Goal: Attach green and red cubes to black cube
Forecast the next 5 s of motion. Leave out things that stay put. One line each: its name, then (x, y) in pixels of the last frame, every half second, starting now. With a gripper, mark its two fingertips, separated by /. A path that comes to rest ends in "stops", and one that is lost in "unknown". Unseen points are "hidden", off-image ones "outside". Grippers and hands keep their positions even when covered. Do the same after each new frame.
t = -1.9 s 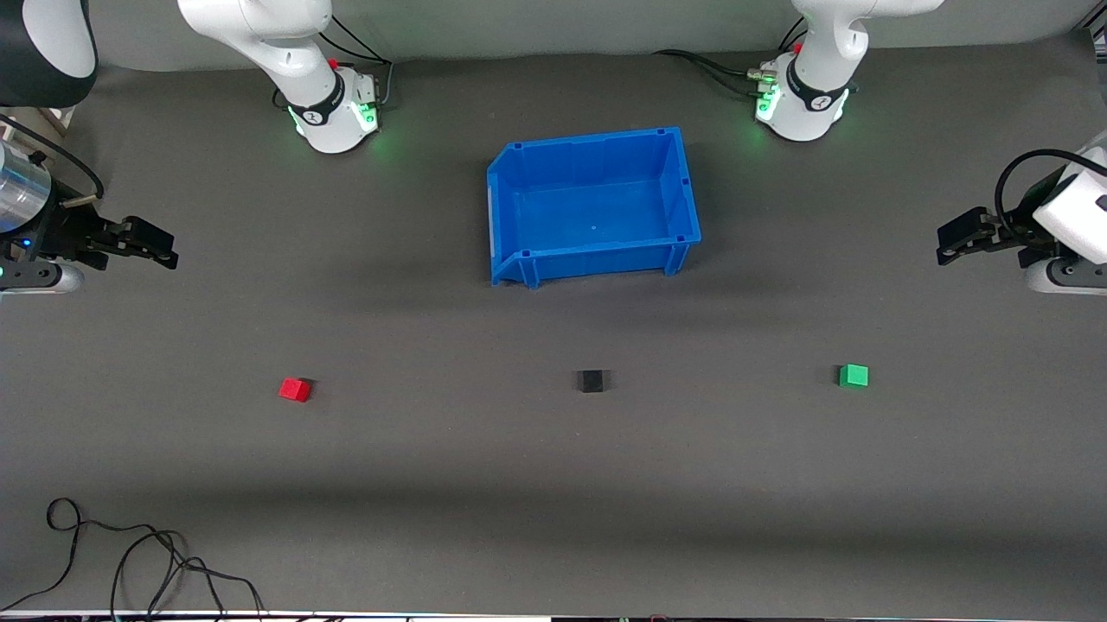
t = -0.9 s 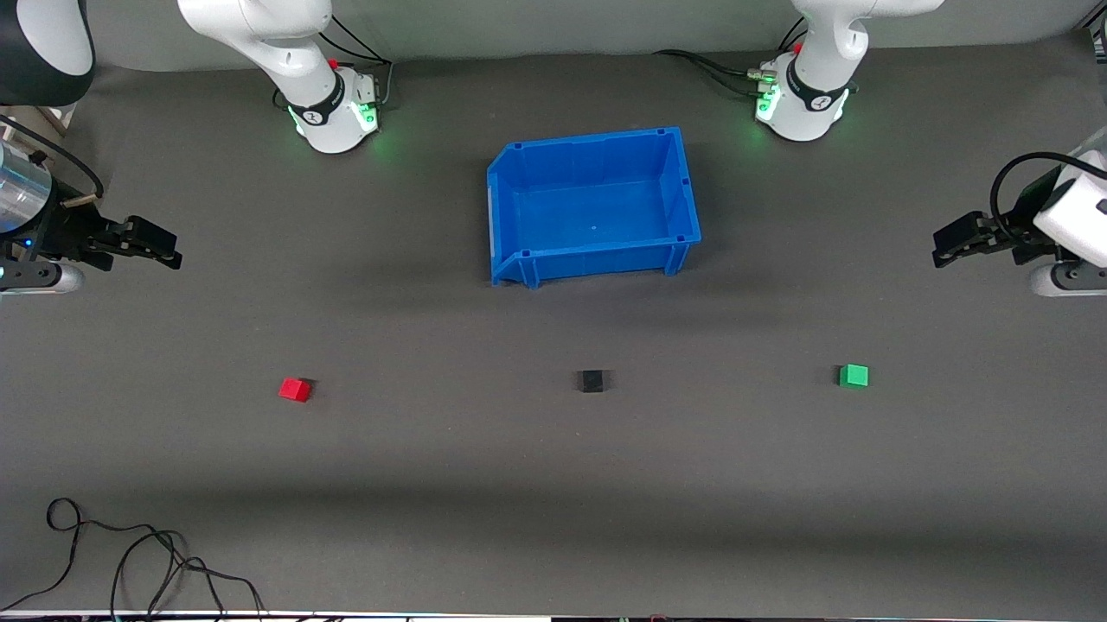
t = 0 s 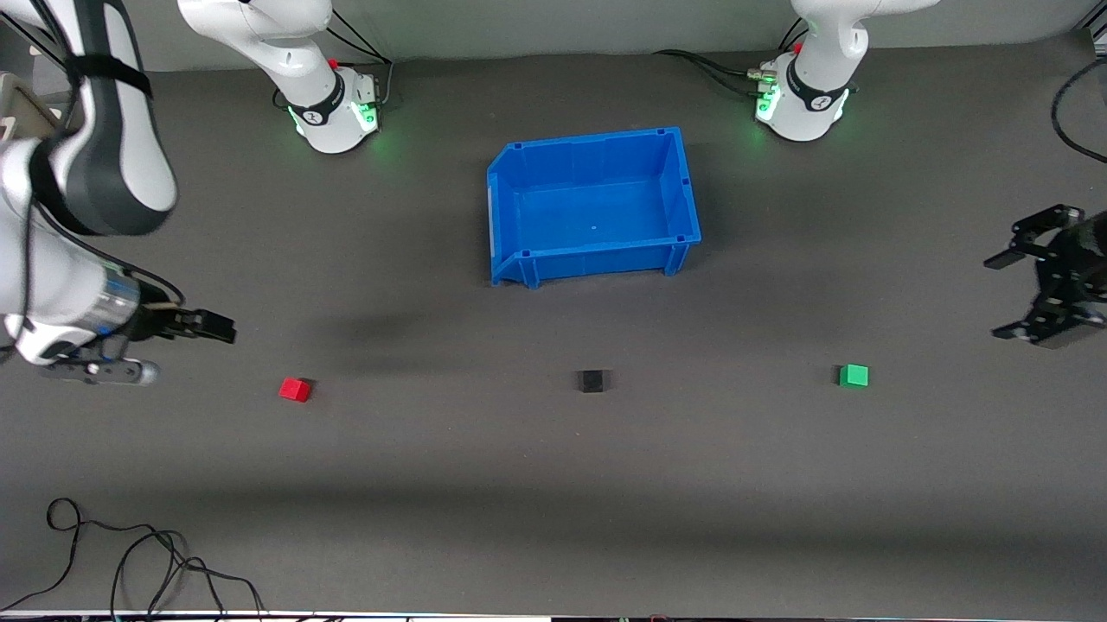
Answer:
red cube: (296, 390) (296, 390) (296, 390) (296, 390) (296, 390) (296, 390) (295, 390) (295, 390) (295, 391) (313, 397) (390, 392)
green cube: (853, 375) (853, 375) (853, 375) (853, 375) (853, 375) (853, 375) (848, 381) (837, 394) (820, 406) (737, 403) (663, 392)
robot's left gripper: (996, 332)/(989, 268) (990, 341)/(972, 278) (936, 366)/(919, 311) (895, 394)/(883, 345) (876, 402)/(868, 355) (866, 403)/(860, 358) (858, 391)/(855, 372) (860, 399)/(857, 379) (826, 418)/(822, 397) (738, 415)/(734, 394) (659, 403)/(656, 383)
robot's right gripper: (176, 333)/(231, 337) (218, 369)/(268, 373) (244, 391)/(289, 397) (263, 400)/(304, 409) (270, 396)/(310, 404) (277, 396)/(308, 403) (280, 396)/(306, 402) (286, 397)/(303, 401) (285, 400)/(301, 405) (303, 397)/(315, 411) (386, 388)/(391, 407)

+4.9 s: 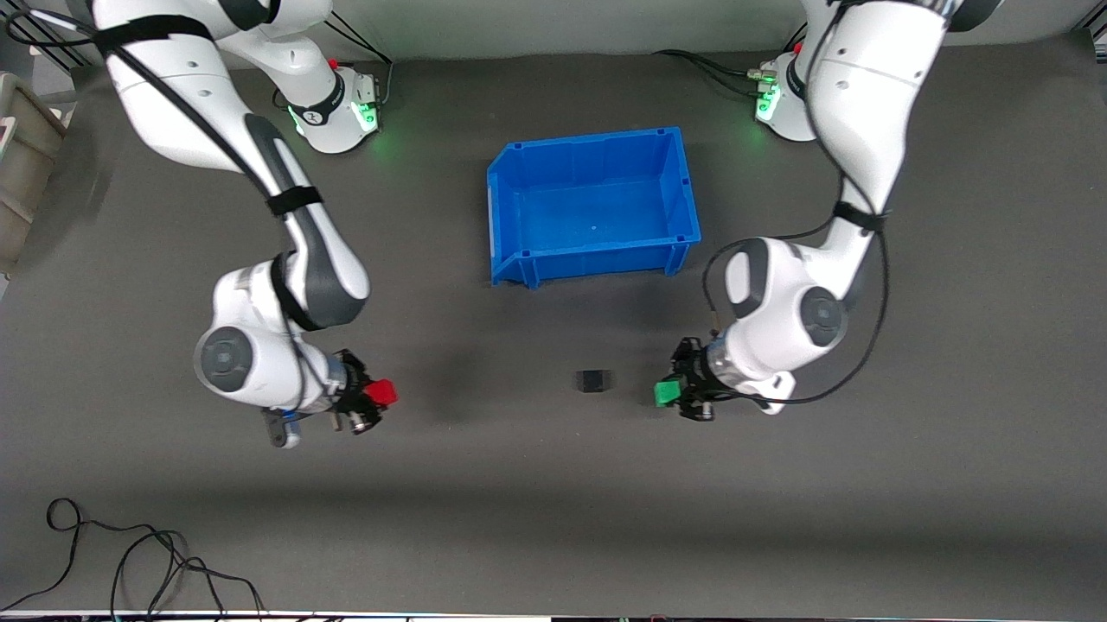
red cube: (381, 394) (448, 383) (501, 374) (541, 374) (562, 380) (570, 380) stops
green cube: (668, 392) (637, 391) (618, 386) (611, 380) stops
robot's left gripper: (667, 404)/(664, 384) (631, 402)/(629, 382) (615, 396)/(614, 377) (610, 390)/(608, 371) (604, 386)/(602, 368) (602, 392)/(599, 359) (668, 428)/(661, 381) (789, 423)/(790, 371) (920, 359)/(944, 313) (943, 297)/(999, 278) (939, 269)/(1008, 266)
robot's right gripper: (376, 388)/(382, 408) (435, 384)/(437, 405) (500, 366)/(500, 386) (538, 361)/(538, 380) (557, 375)/(555, 393) (564, 374)/(563, 392) (564, 368)/(565, 392) (549, 361)/(556, 407) (438, 348)/(457, 401) (263, 293)/(299, 342) (95, 249)/(149, 269)

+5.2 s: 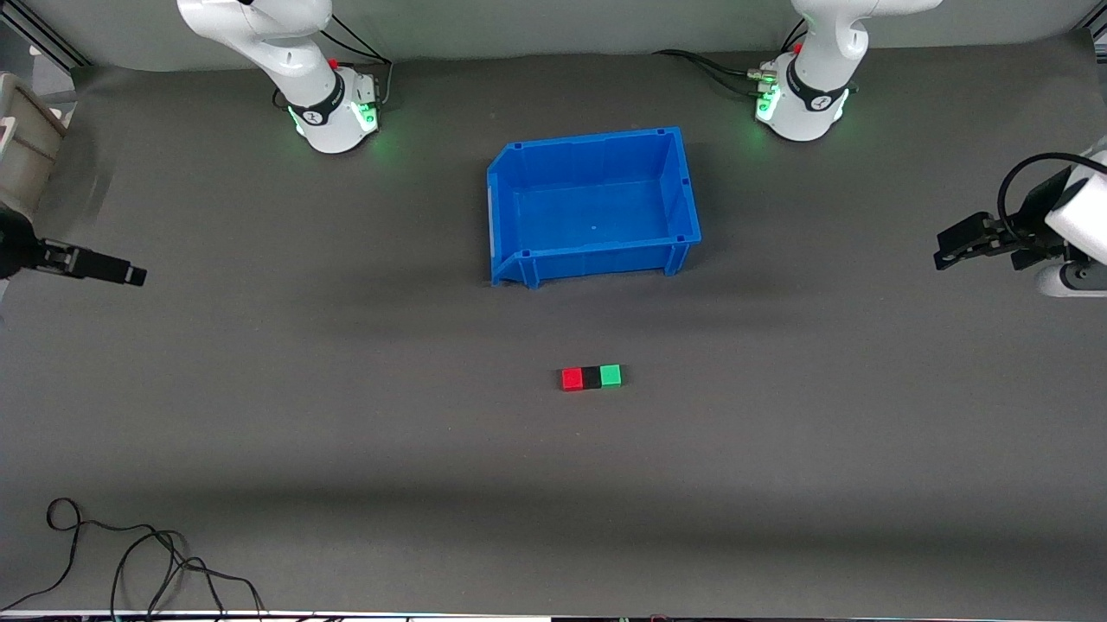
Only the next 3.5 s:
robot's right gripper: (86, 266)/(143, 278) (100, 274)/(160, 278) (109, 274)/(171, 276) (91, 276)/(154, 279) (115, 269)/(179, 269) stops

